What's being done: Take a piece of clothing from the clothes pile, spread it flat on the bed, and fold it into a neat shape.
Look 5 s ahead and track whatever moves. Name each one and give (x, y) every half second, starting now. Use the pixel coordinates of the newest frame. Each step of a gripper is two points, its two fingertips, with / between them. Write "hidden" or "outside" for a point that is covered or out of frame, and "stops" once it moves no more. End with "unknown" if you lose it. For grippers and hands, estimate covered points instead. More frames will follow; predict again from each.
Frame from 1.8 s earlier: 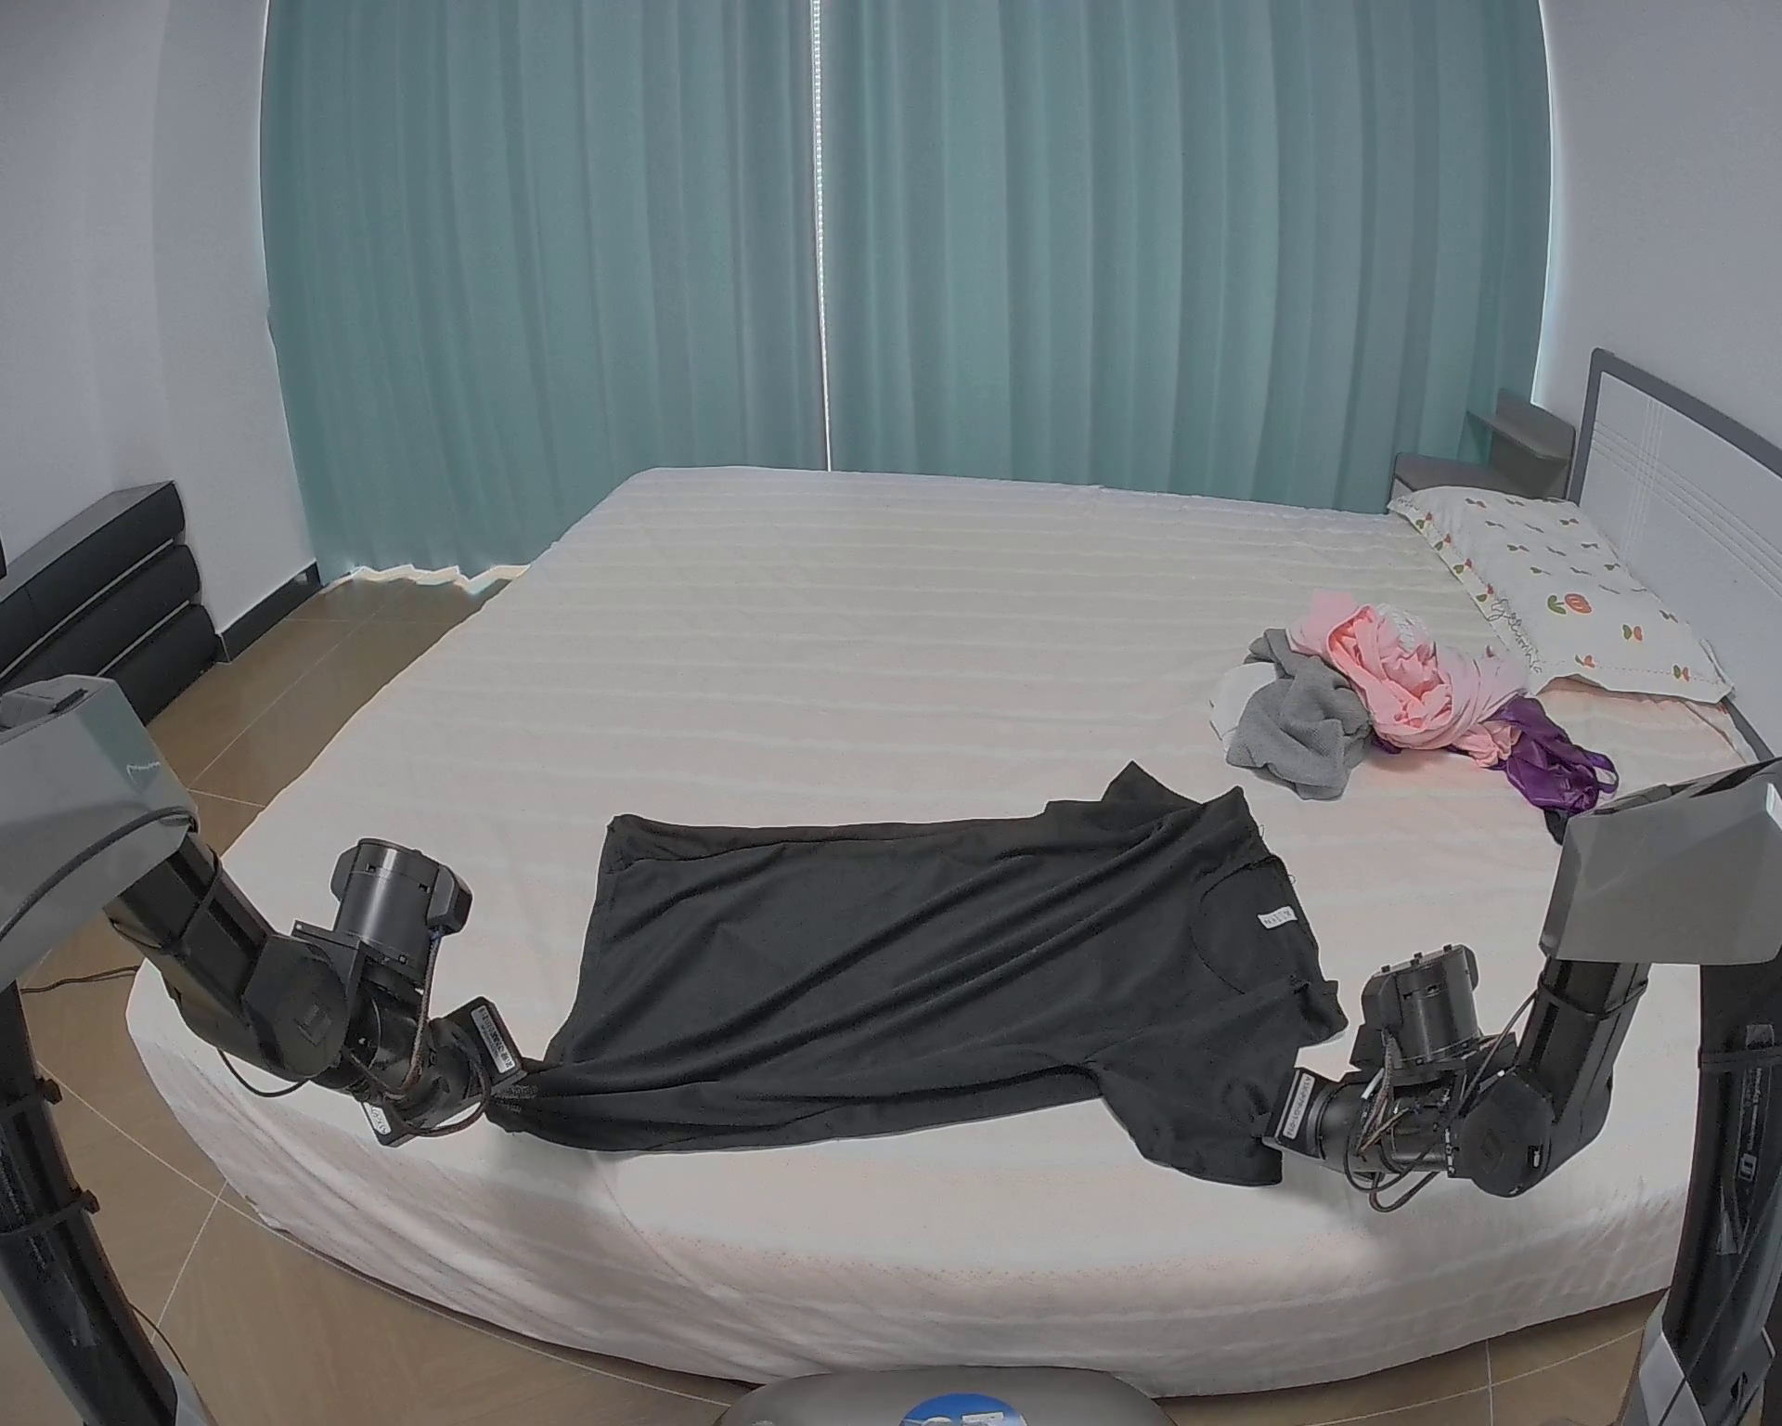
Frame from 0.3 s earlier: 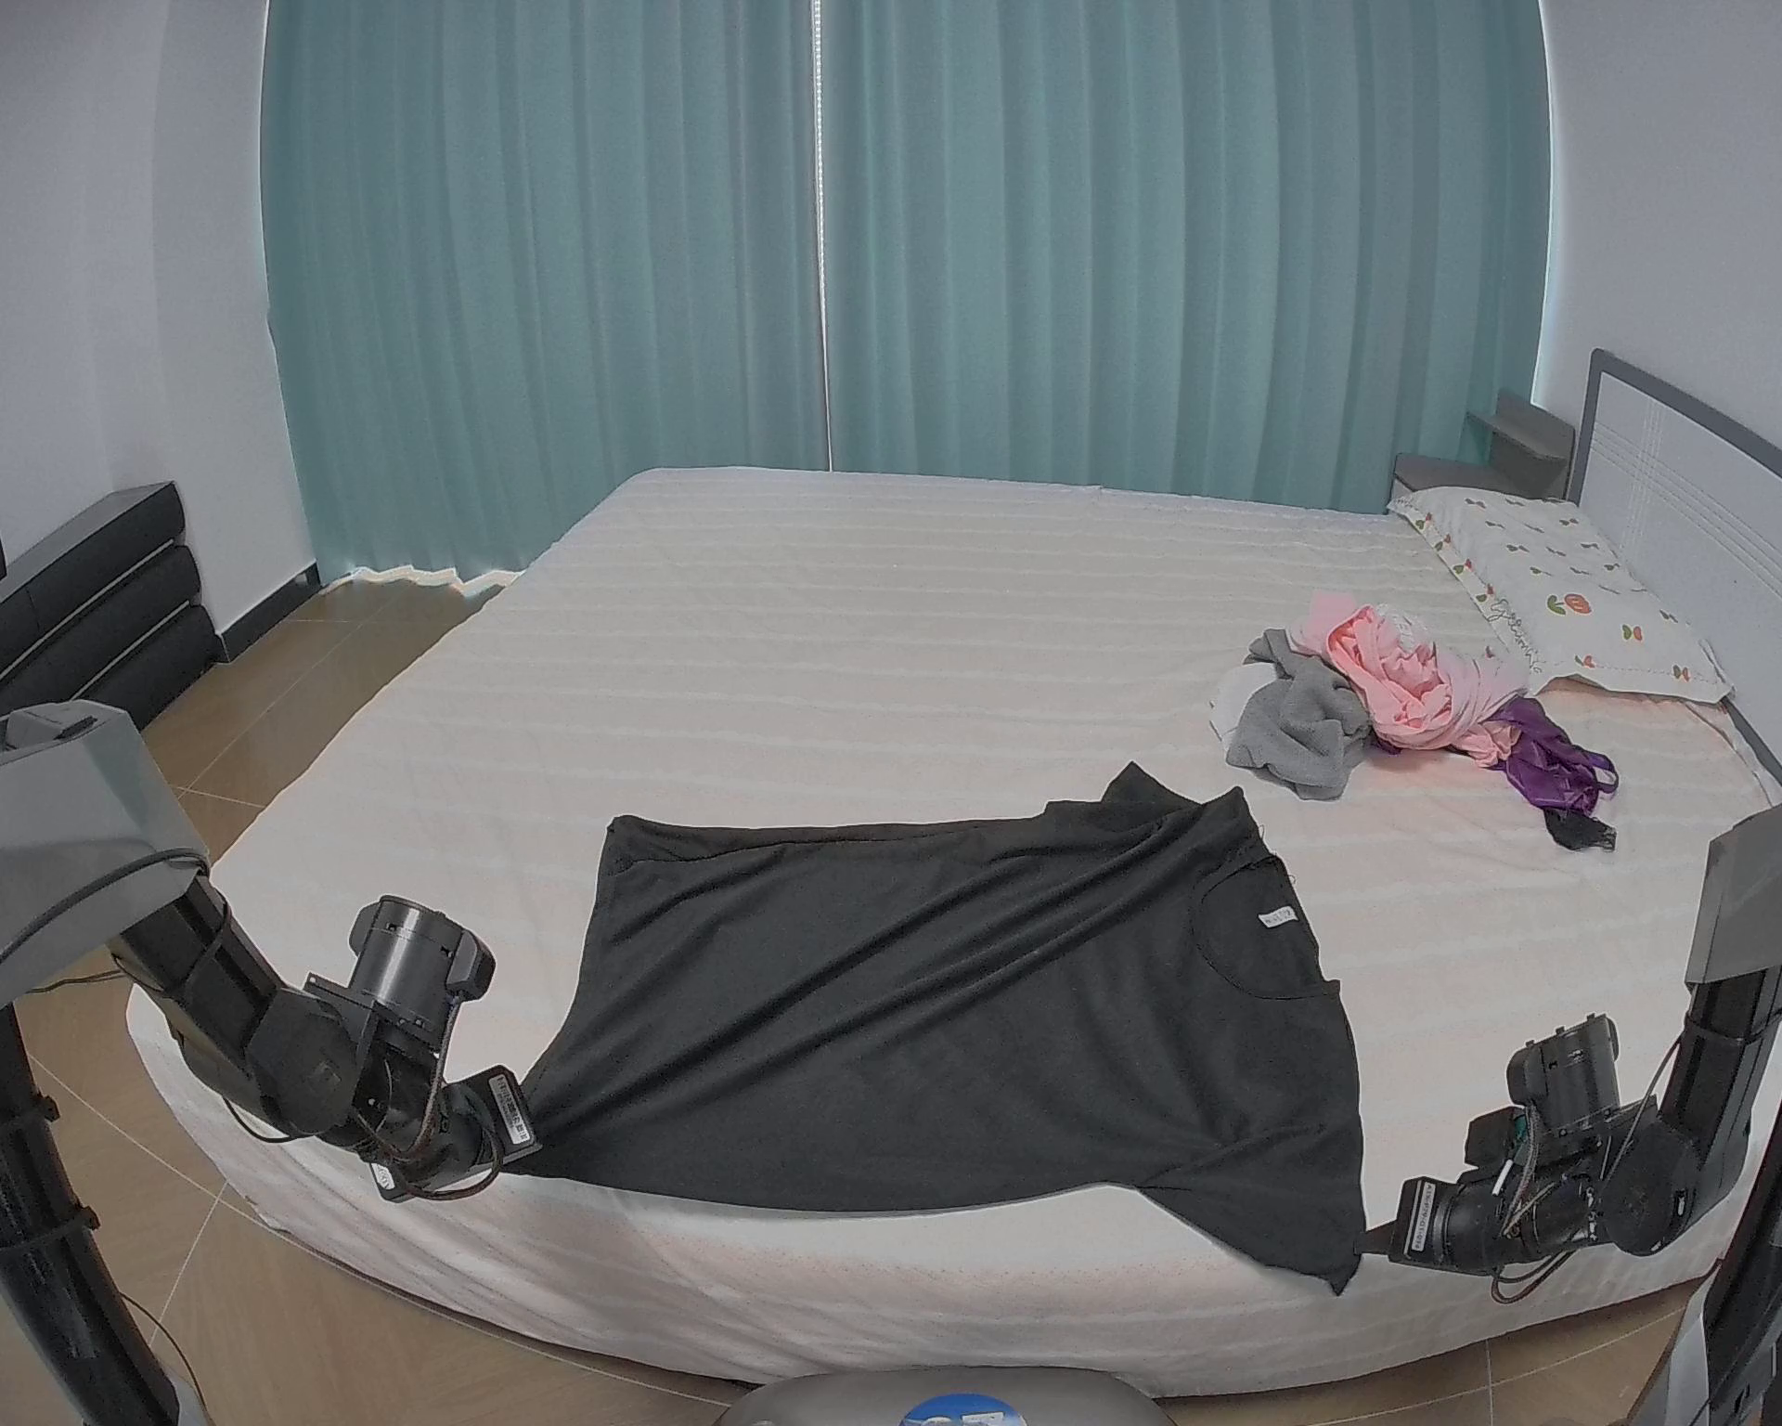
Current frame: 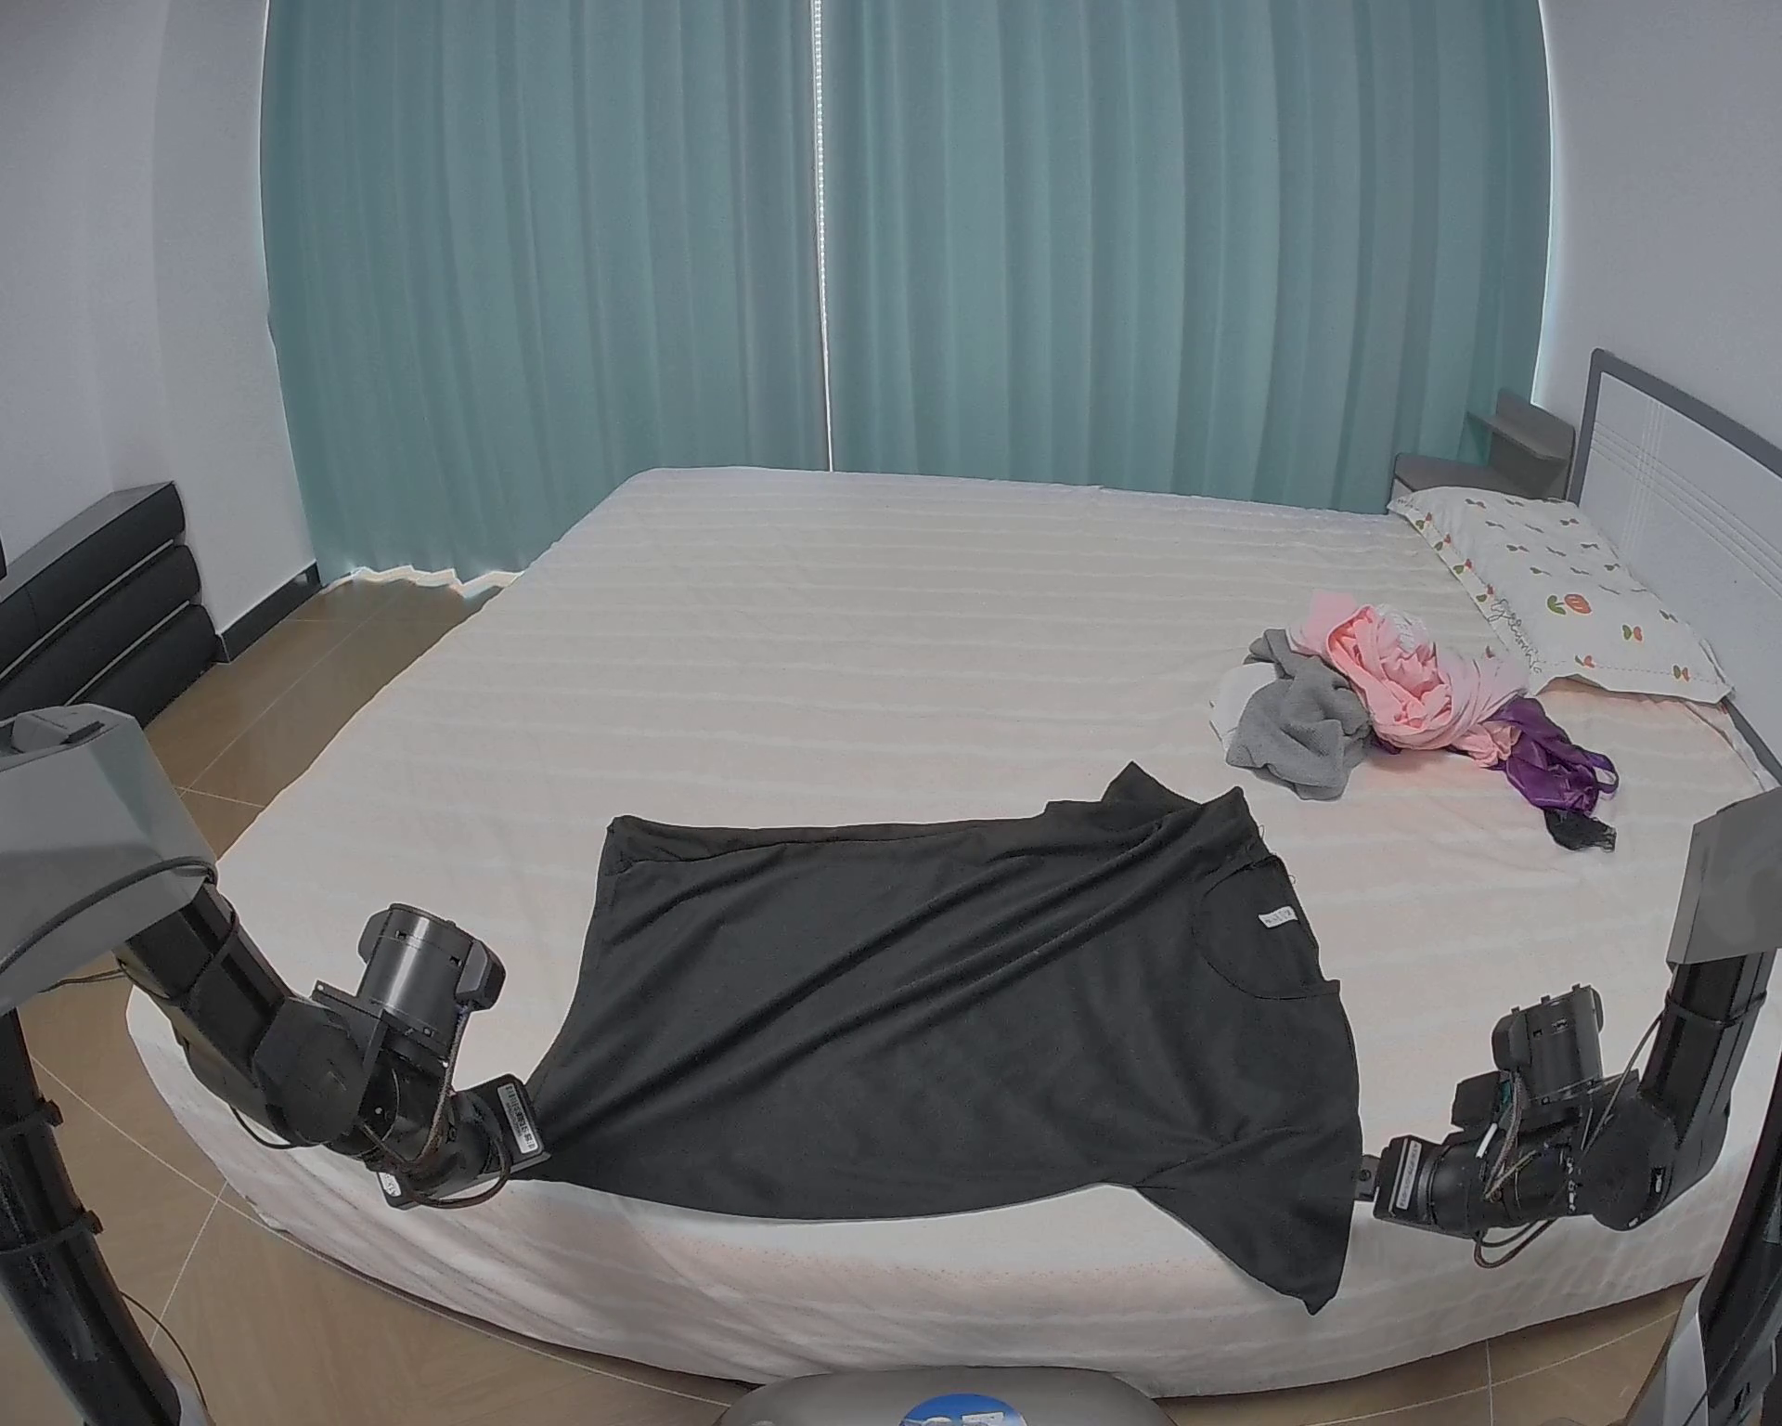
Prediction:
black T-shirt: (972, 1017) (972, 1017) (974, 1018) (979, 1021) (986, 1032) (982, 1038) (978, 1048) (975, 1059) stops
robot's left gripper: (501, 1160)/(507, 1158) (499, 1165)/(506, 1163) (499, 1169)/(506, 1167) (499, 1172)/(506, 1170) (502, 1176)/(509, 1174) (500, 1169)/(531, 1157) (457, 1170)/(574, 1120) (454, 1161)/(567, 1099) (468, 1132)/(578, 1064) (479, 990)/(575, 908) (562, 837)/(638, 753)
robot's right gripper: (1309, 1190)/(1393, 1213) (1297, 1068)/(1381, 1110) (1353, 1111)/(1360, 1114) (1383, 1134)/(1387, 1136) (1403, 1170)/(1408, 1172) (1375, 1163)/(1399, 1172) (1340, 1066)/(1422, 1120) (1337, 1049)/(1414, 1111) (1332, 1055)/(1409, 1117) (1326, 1053)/(1398, 1121) (1317, 1063)/(1387, 1132)

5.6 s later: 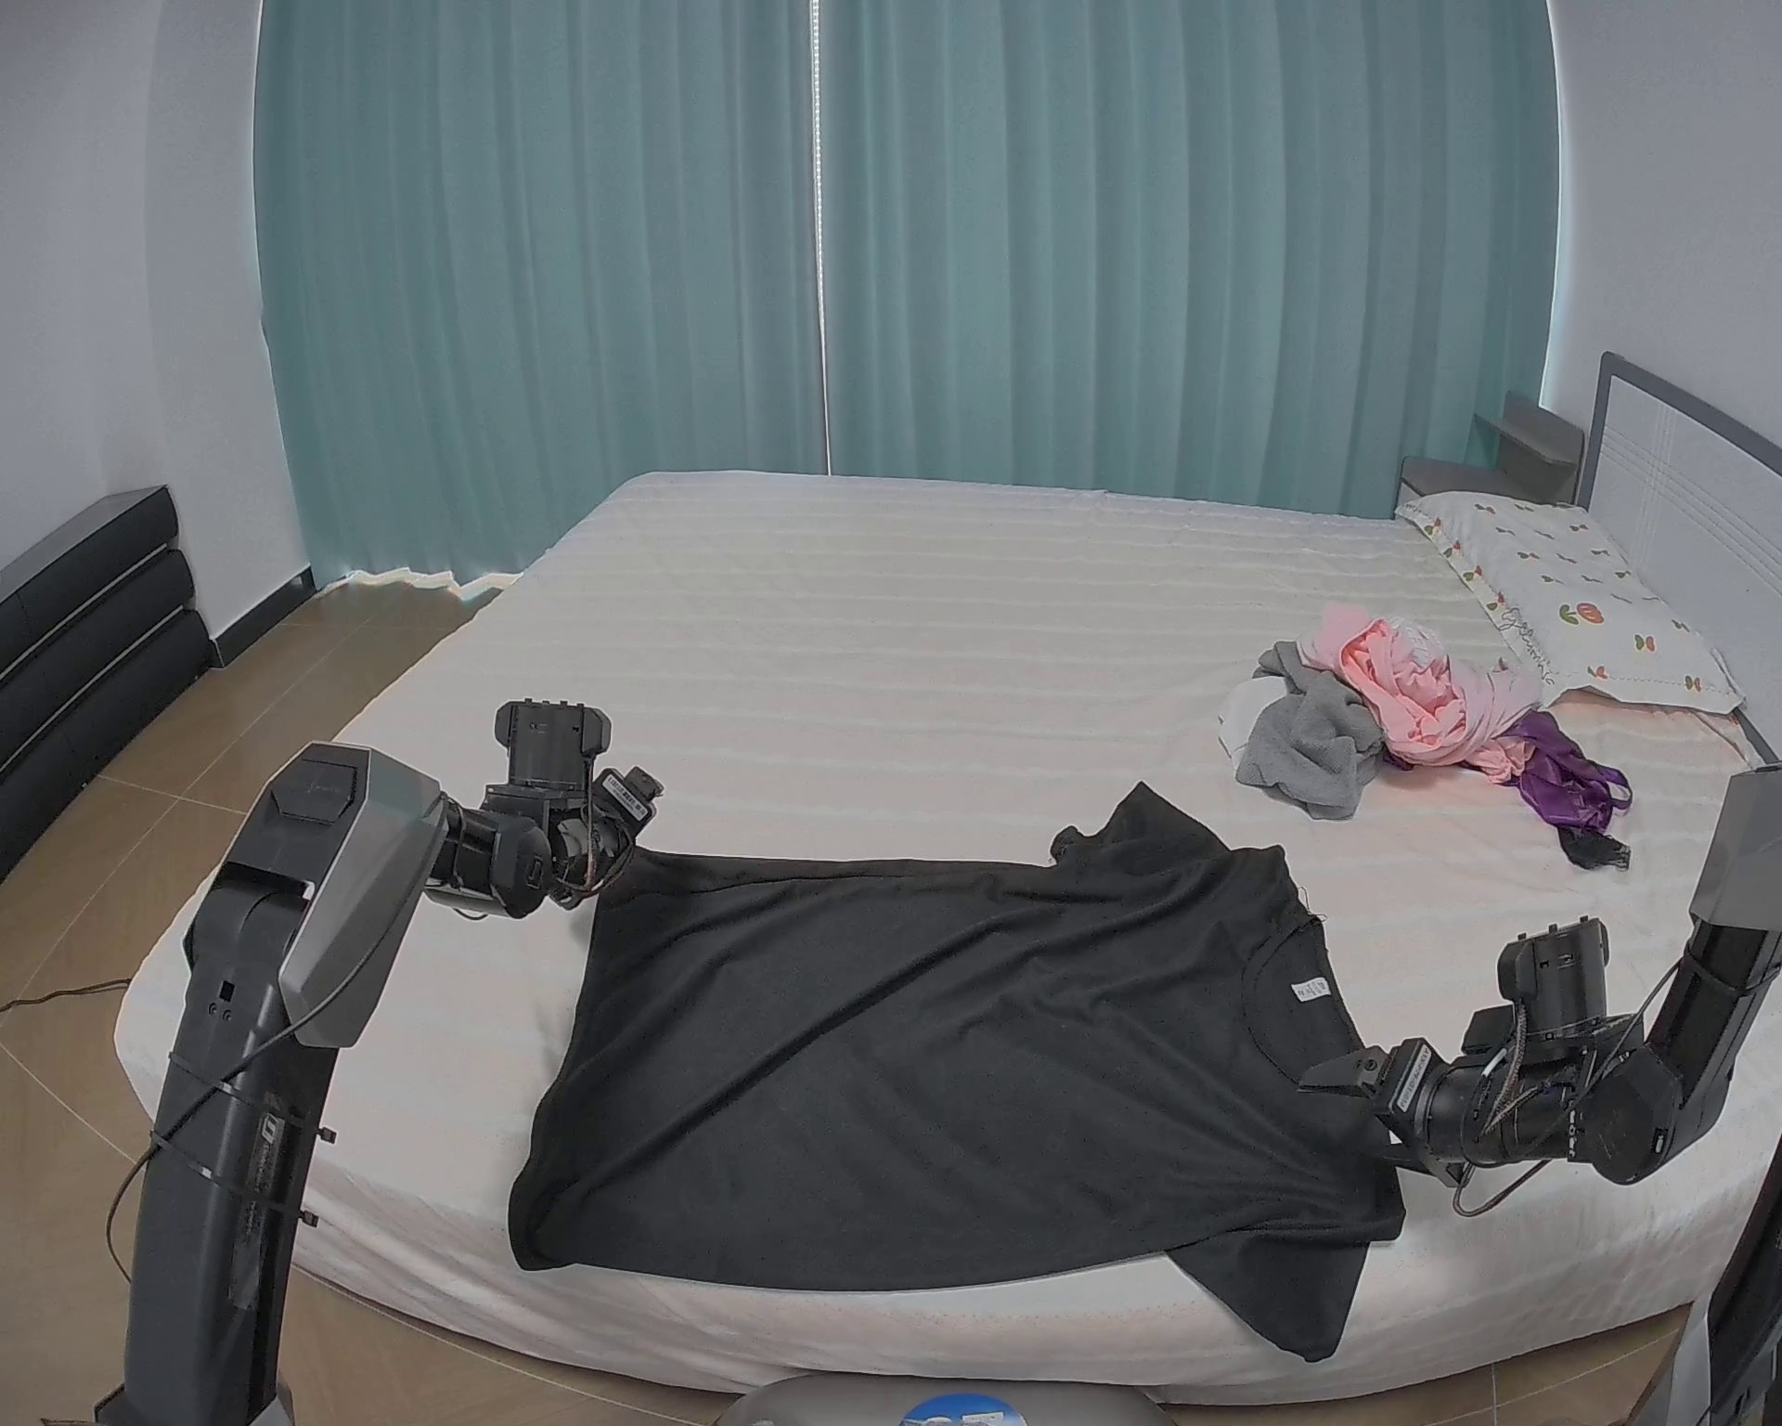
black T-shirt: (972, 1072) (972, 1072) (965, 1069) (953, 1063) (949, 1061) (949, 1061) (947, 1051) (945, 1032) (934, 1008) stops
robot's left gripper: (585, 867)/(652, 789) (596, 882)/(650, 826) (585, 834)/(589, 830) (562, 802)/(566, 798) (569, 791)/(573, 787) (575, 789)/(579, 785) (570, 783)/(574, 779) (568, 776)/(572, 772) (542, 726)/(546, 721) (528, 698)/(532, 693) (538, 739)/(542, 735)
robot's right gripper: (1307, 1082)/(1379, 1150) (1307, 1086)/(1379, 1154) (1287, 975)/(1357, 1050) (1208, 828)/(1281, 904) (1199, 786)/(1273, 853) (1201, 810)/(1276, 867) (1263, 831)/(1267, 835) (1302, 781)/(1306, 786) (1298, 759)/(1302, 763) (1296, 768)/(1300, 772) (1300, 739)/(1304, 743)

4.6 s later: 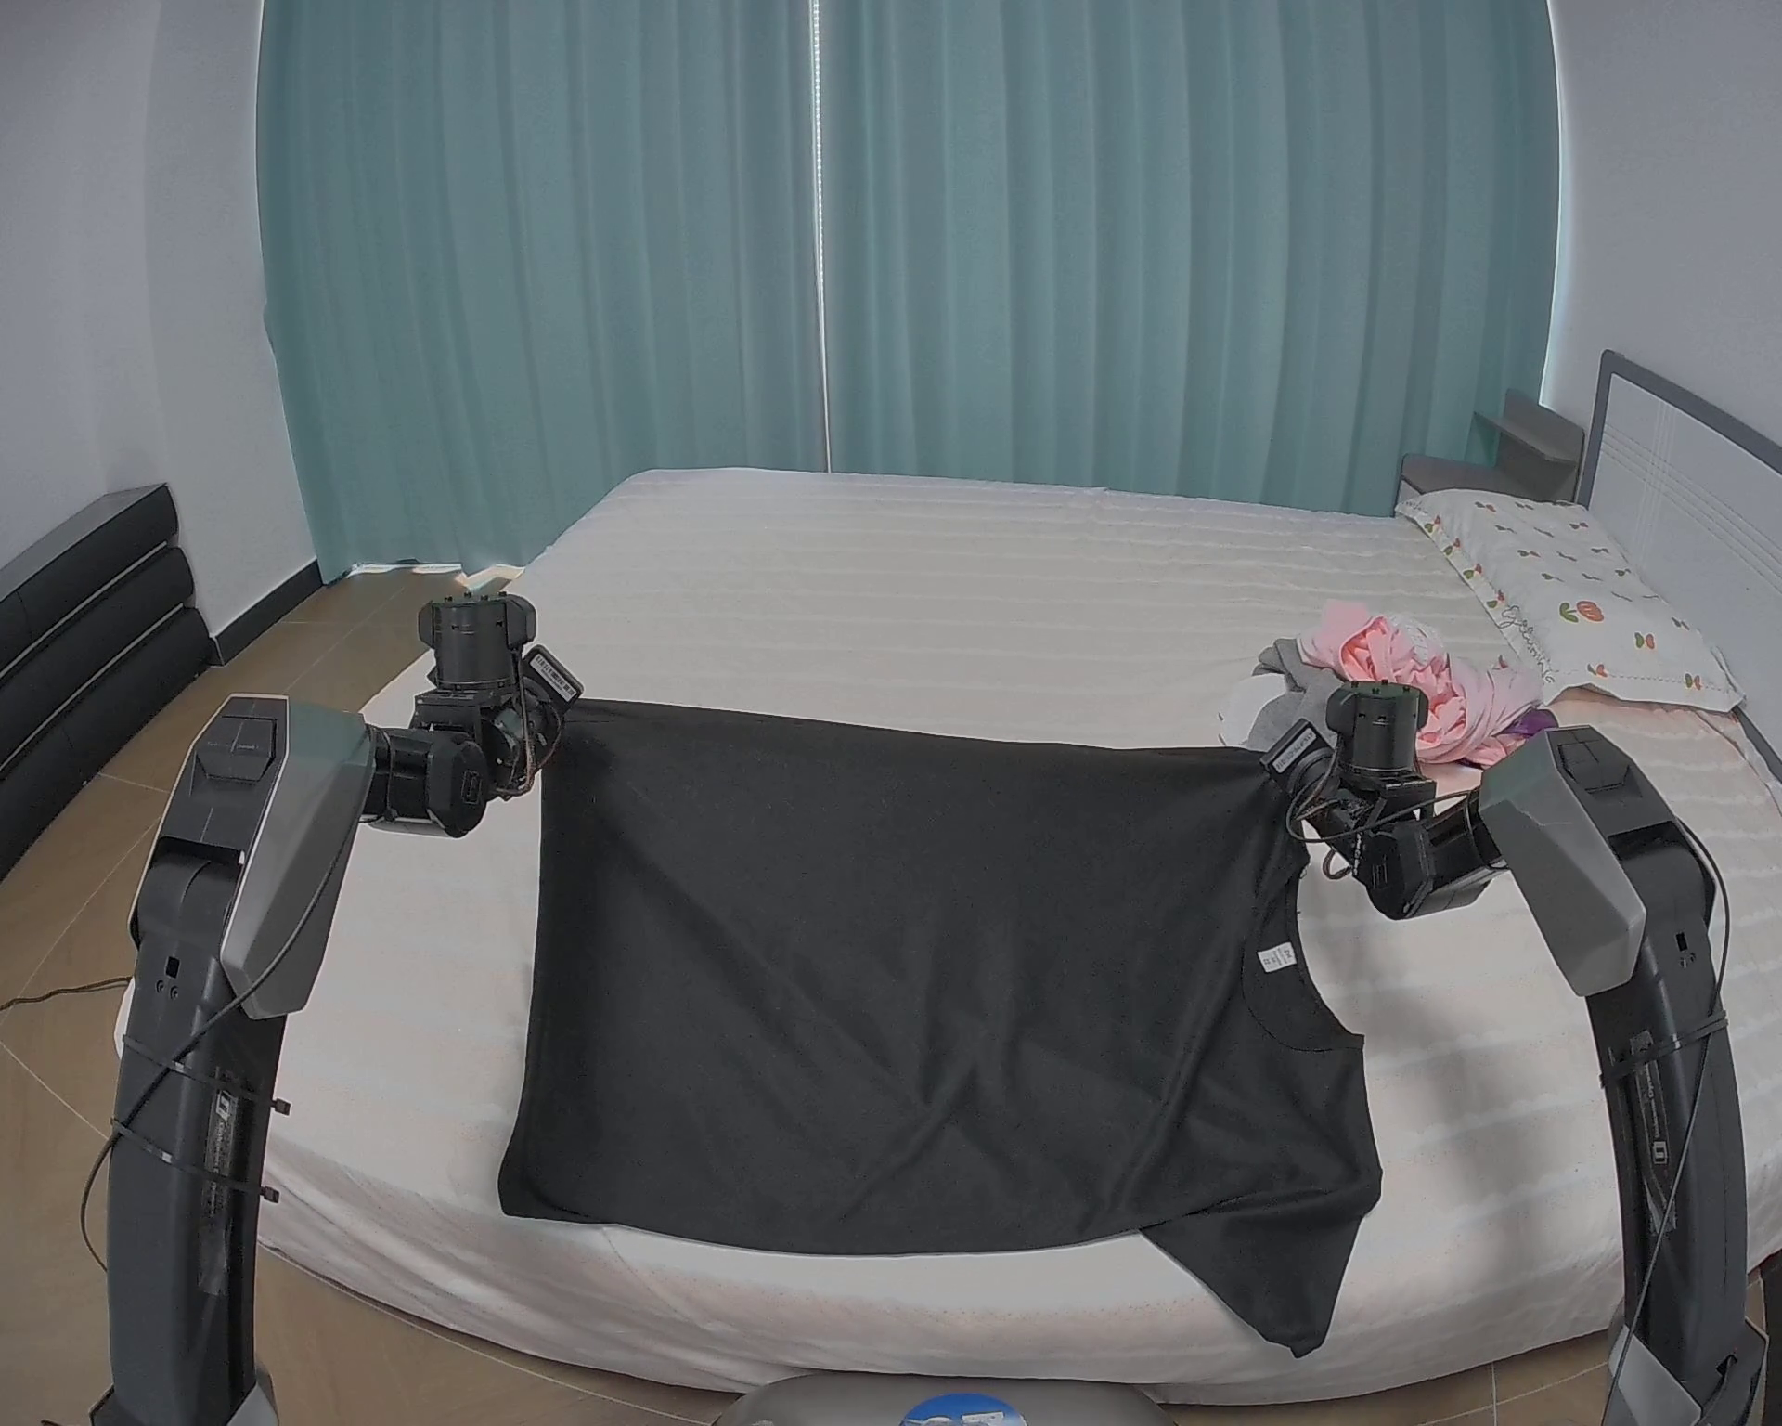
black T-shirt: (922, 989) (933, 1000) (941, 1019) (941, 1031) (941, 1031) (941, 1031) (941, 1031) (941, 1017) (939, 1000) stops
robot's left gripper: (528, 699)/(532, 695) (540, 747)/(544, 743) (555, 792)/(559, 789) (531, 845)/(595, 784) (495, 862)/(570, 787) (460, 1029)/(549, 944) (496, 1121)/(587, 1029) (508, 1155)/(602, 1068) stops
robot's right gripper: (1297, 761)/(1301, 766) (1298, 744)/(1302, 748) (1274, 780)/(1279, 784) (1244, 774)/(1297, 821) (1263, 797)/(1331, 868) (1294, 958)/(1370, 1033) (1292, 1040)/(1364, 1115) (1290, 1078)/(1362, 1149) stops

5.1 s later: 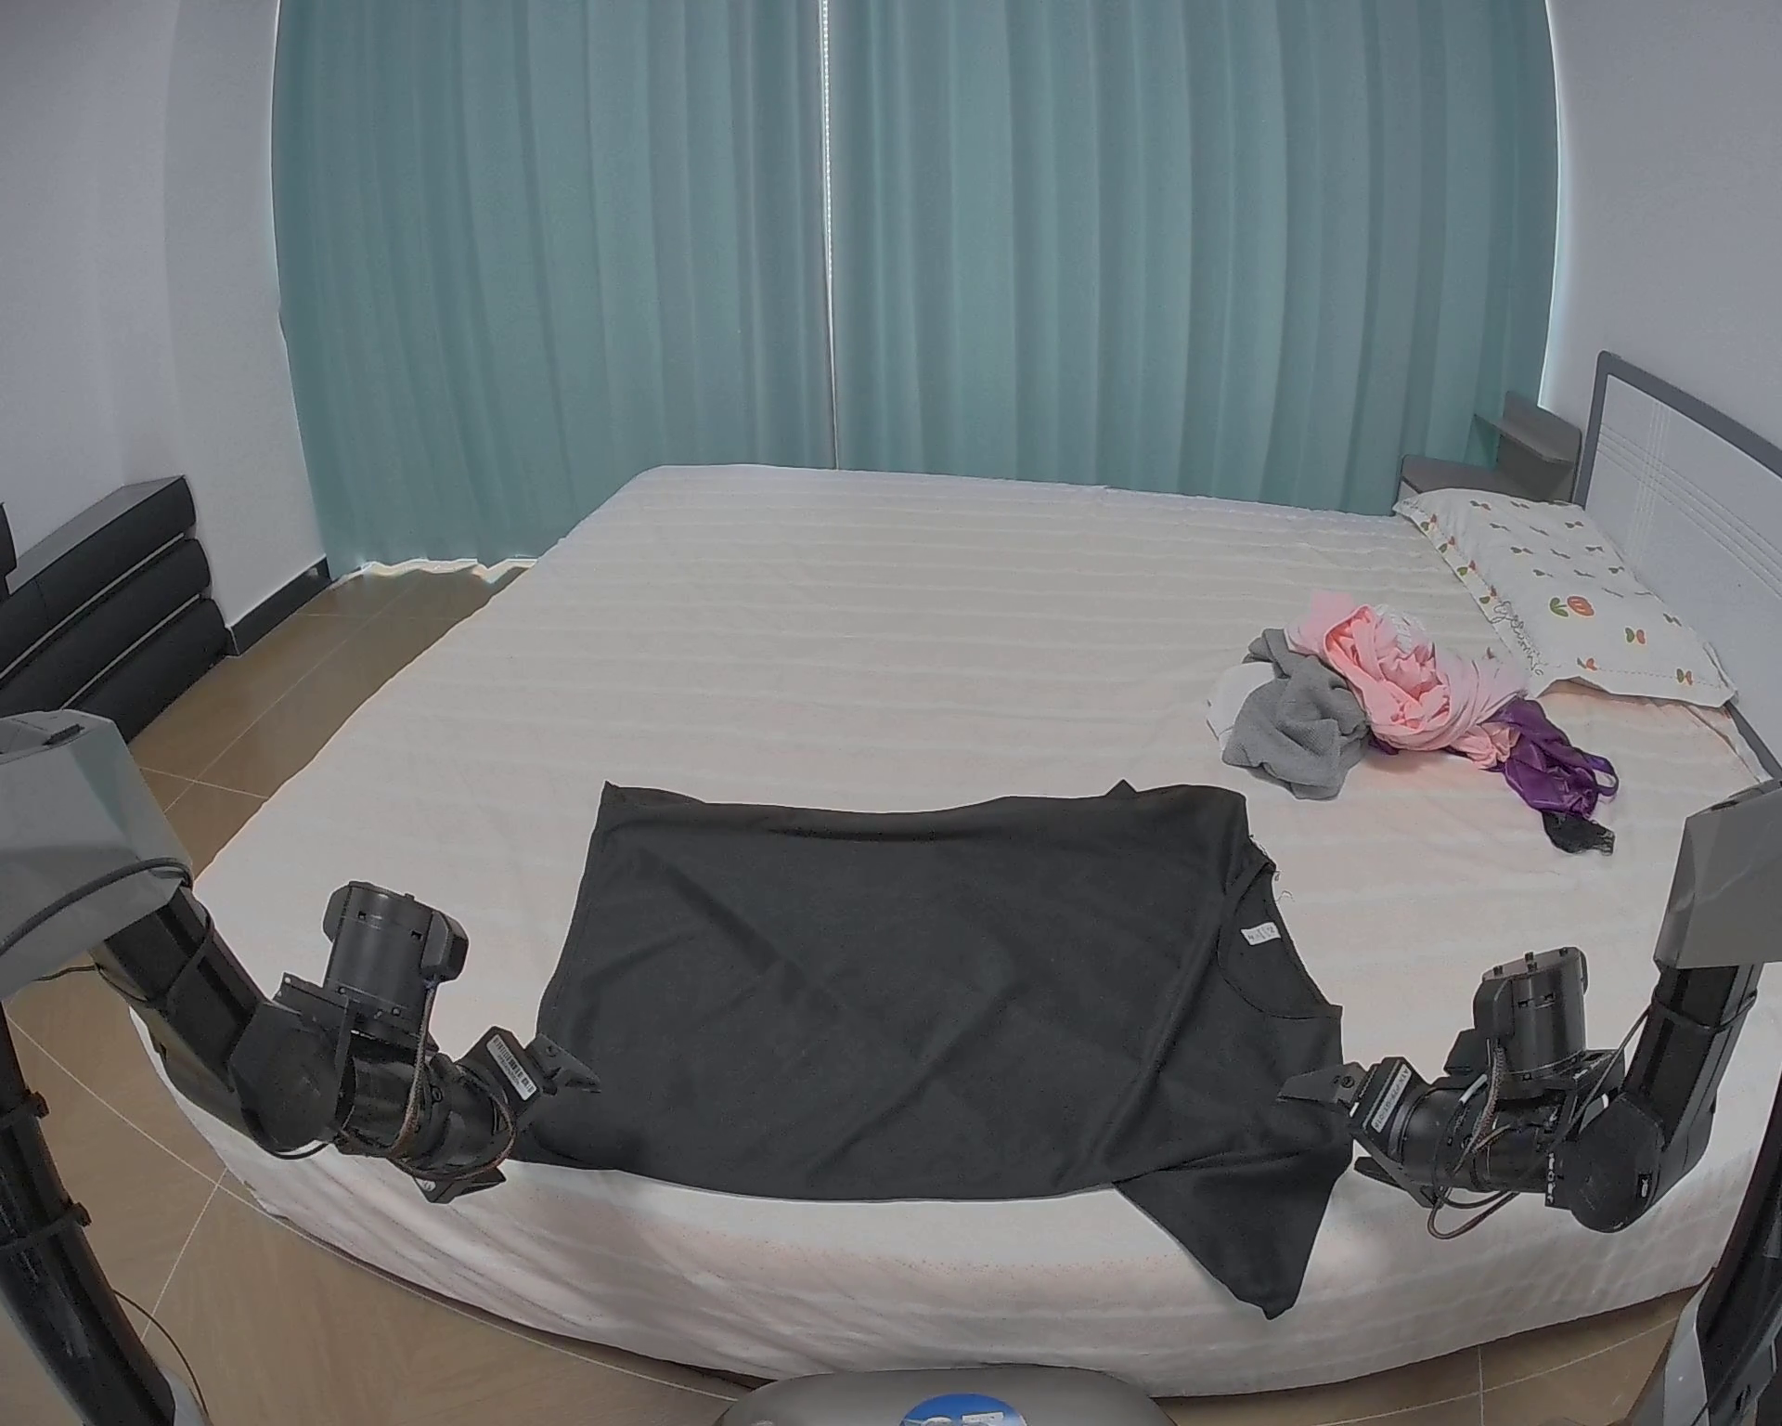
robot's left gripper: (501, 1169)/(590, 1080) (482, 1178)/(571, 1098) (507, 1154)/(550, 1118) (487, 1157)/(493, 1154) (482, 1155)/(532, 1116) (505, 1156)/(525, 1143) (495, 1148)/(500, 1145) (522, 1151)/(527, 1148) stops
robot's right gripper: (1287, 1092)/(1360, 1162) (1287, 1094)/(1360, 1164) (1287, 1096)/(1360, 1165) (1287, 1094)/(1360, 1163) (1286, 1095)/(1359, 1164) (1287, 1094)/(1359, 1163) (1287, 1098)/(1361, 1166) (1289, 1087)/(1364, 1153) (1313, 1092)/(1390, 1154) (1295, 1113)/(1350, 1154) (1325, 1081)/(1329, 1085)

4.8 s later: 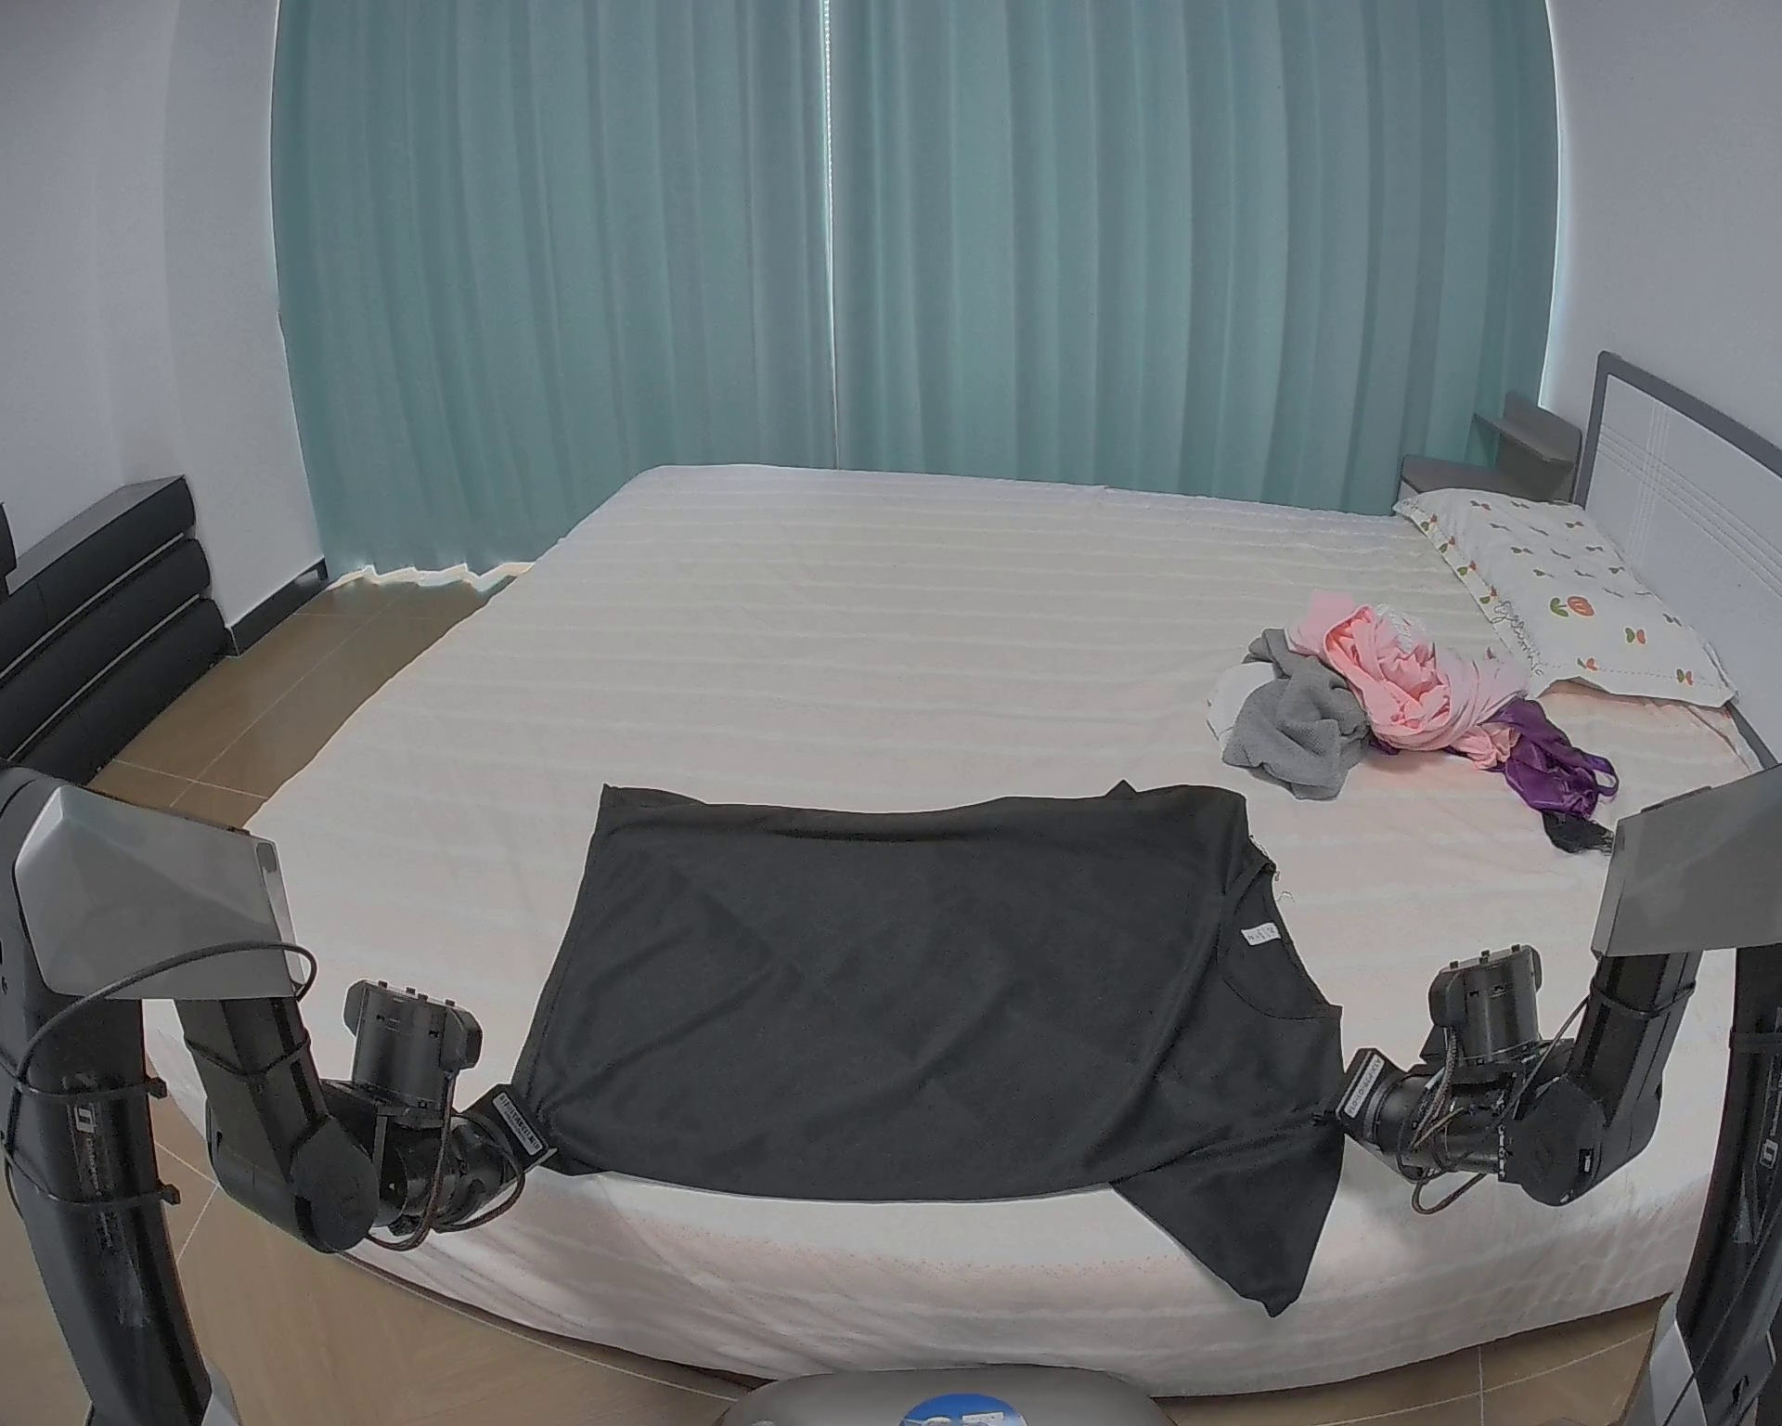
robot's left gripper: (523, 1149)/(528, 1145) (514, 1133)/(519, 1129) (514, 1125)/(519, 1121) (515, 1126)/(520, 1122) (514, 1124)/(519, 1119) (515, 1123)/(519, 1119) (515, 1123)/(519, 1119) (513, 1124)/(517, 1120) (499, 1110)/(504, 1106) (481, 1116)/(486, 1112) (473, 1146)/(478, 1144)
robot's right gripper: (1322, 1111)/(1326, 1114) (1324, 1043)/(1328, 1047) (1312, 1004)/(1316, 1008) (1276, 979)/(1330, 1028) (1269, 1052)/(1351, 1098) (1246, 1104)/(1332, 1134) (1265, 1105)/(1292, 1114) (1311, 1111)/(1315, 1113) (1358, 1122)/(1362, 1124) (1373, 1159)/(1376, 1161) (1383, 1187)/(1386, 1189)

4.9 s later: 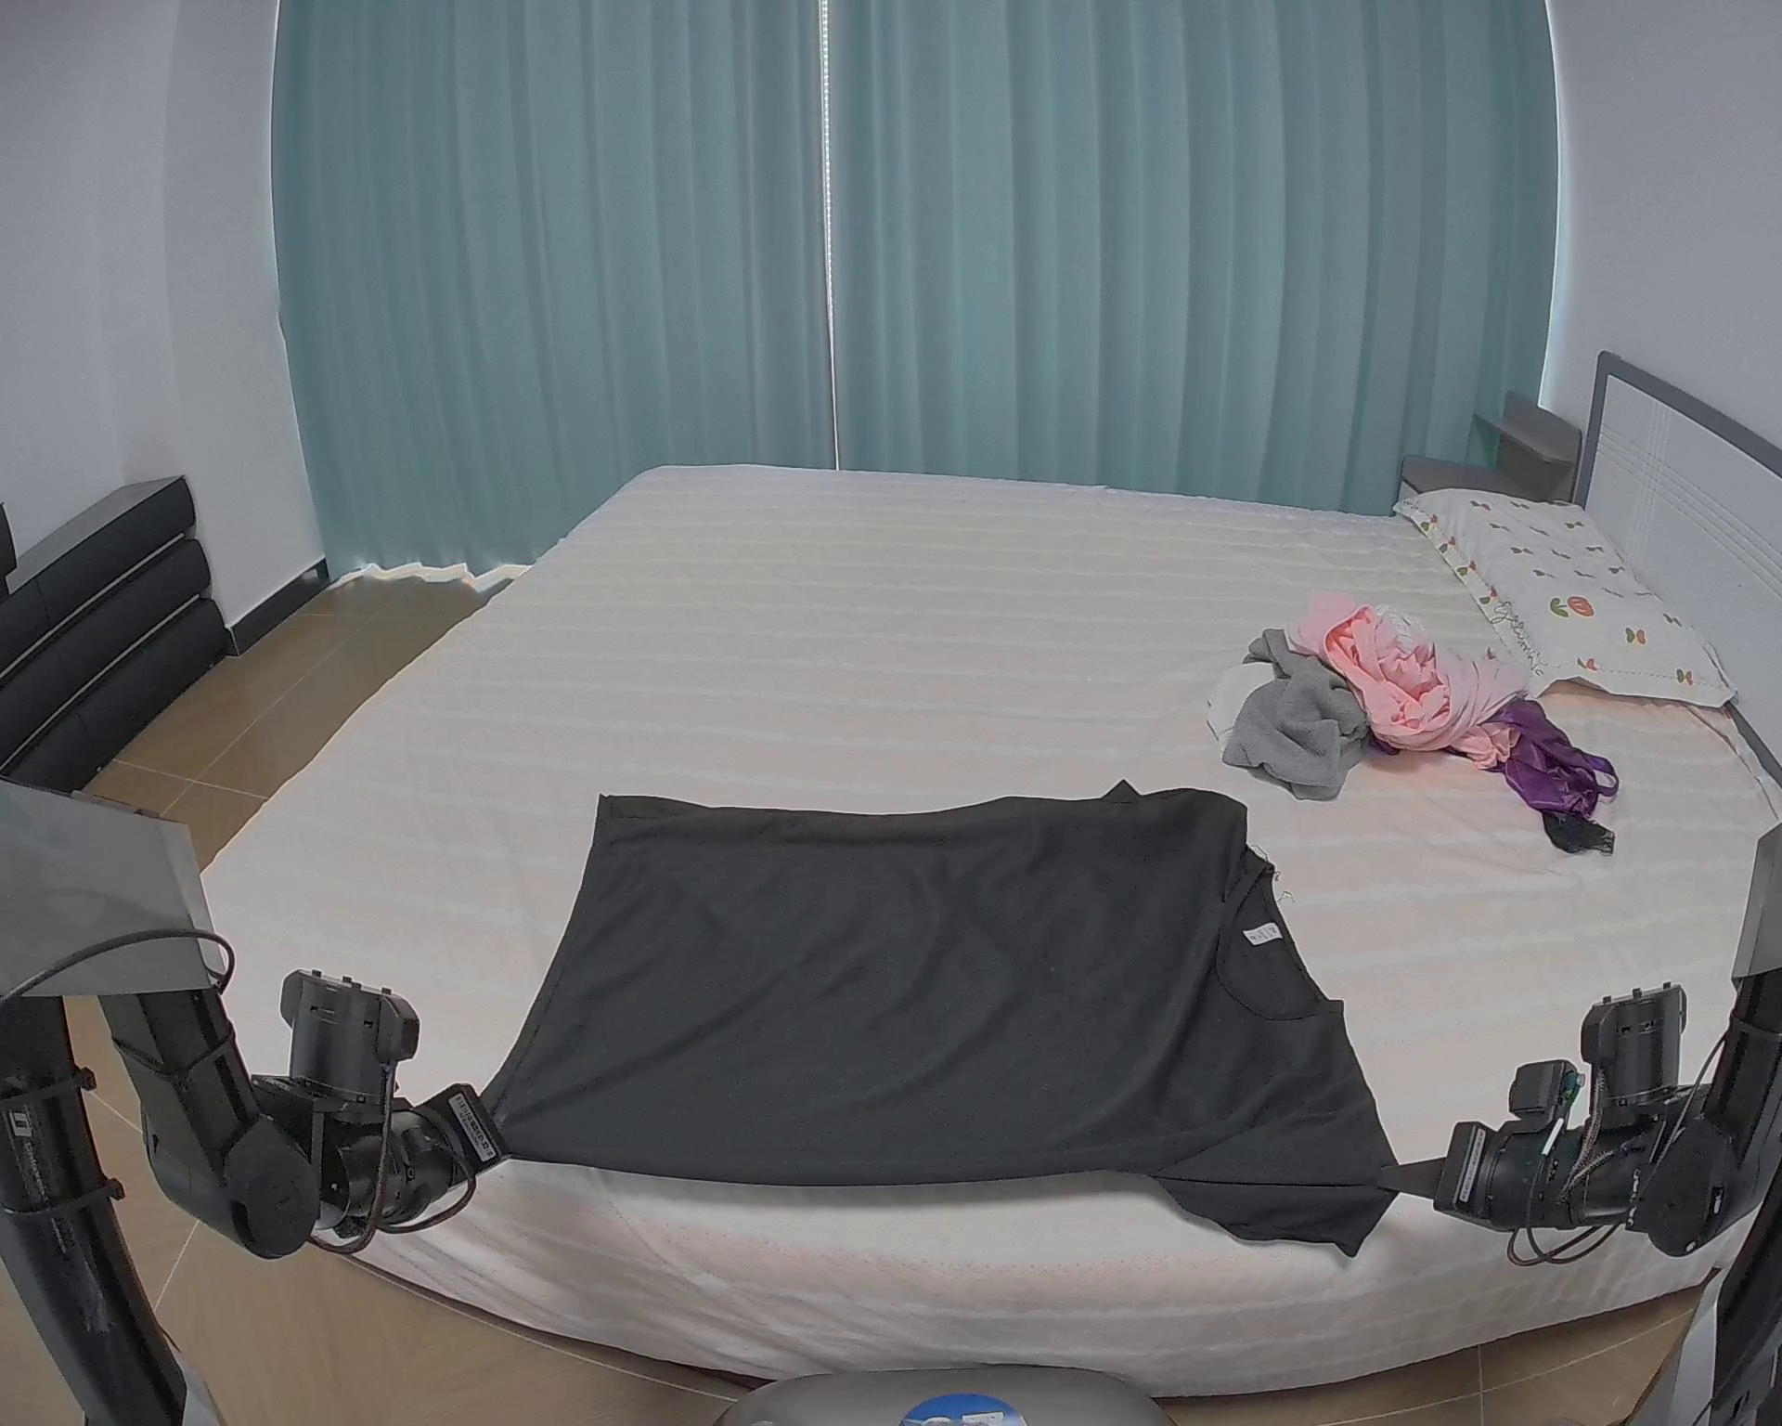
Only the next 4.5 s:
black T-shirt: (947, 1000) (949, 1024) (949, 1052) (949, 1077) (952, 1060) (957, 1017) stops
robot's left gripper: (475, 1141)/(480, 1138) (464, 1163)/(470, 1161) (458, 1194)/(464, 1192) (450, 1241)/(457, 1241) (437, 1234)/(443, 1234) (437, 1066)/(443, 1064) (458, 1022)/(465, 1019) (447, 1006)/(453, 1002) (448, 1000)/(454, 996) (478, 981)/(484, 977)
robot's right gripper: (1383, 1177)/(1387, 1178) (1382, 1219)/(1386, 1220) (1389, 1266)/(1394, 1266) (1403, 1281)/(1408, 1281) (1417, 1274)/(1421, 1273) (1418, 1116)/(1422, 1116) (1411, 1055)/(1416, 1056) (1411, 1071)/(1415, 1072) (1409, 1012)/(1413, 1014) (1373, 1014)/(1377, 1015)

